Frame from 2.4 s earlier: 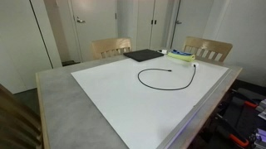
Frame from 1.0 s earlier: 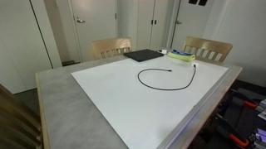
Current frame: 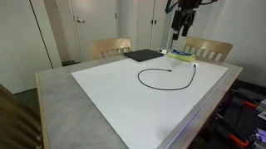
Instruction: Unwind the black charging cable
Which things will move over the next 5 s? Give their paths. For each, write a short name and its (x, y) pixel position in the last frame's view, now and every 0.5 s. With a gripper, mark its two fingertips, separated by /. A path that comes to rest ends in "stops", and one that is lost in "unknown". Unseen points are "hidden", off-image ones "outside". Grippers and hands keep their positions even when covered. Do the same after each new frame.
gripper: (183, 35)/(175, 39) (183, 36)/(175, 39) (178, 42)/(172, 46) (166, 52)/(161, 57) (160, 59)/(155, 63) (168, 58)/(163, 62) (166, 58)/(163, 62) (169, 57)/(169, 61) (168, 60)/(168, 65) (170, 63)/(169, 69) (171, 67)/(169, 74)

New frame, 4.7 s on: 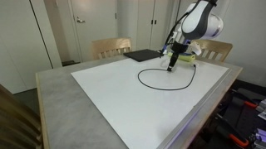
black charging cable: (166, 79) (166, 79) (166, 79) (166, 79) (166, 79) (166, 80) (164, 80) (161, 79) (161, 79) (156, 82) (152, 85)
gripper: (170, 64)/(169, 70) (171, 68)/(170, 75) (169, 68)/(169, 75) (166, 68)/(166, 74) (166, 69)/(167, 74) (166, 71)/(166, 74) (164, 72)/(164, 72) (155, 67)/(155, 67) (155, 67)/(155, 67) (144, 66)/(144, 66) (129, 67)/(129, 67)

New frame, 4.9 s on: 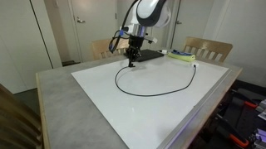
black charging cable: (152, 84) (151, 85) (150, 86) (150, 87) (148, 90) (147, 93) (145, 94) (144, 101) (142, 104) (140, 107) (138, 111)
gripper: (130, 67)/(130, 67) (127, 67)/(127, 68) (120, 66)/(121, 66) (120, 66)/(121, 67) (111, 67)/(112, 67) (108, 70)/(108, 70) (102, 71)/(103, 71) (93, 84)/(94, 84) (88, 87)/(89, 87) (83, 97)/(84, 97) (73, 98)/(85, 95)

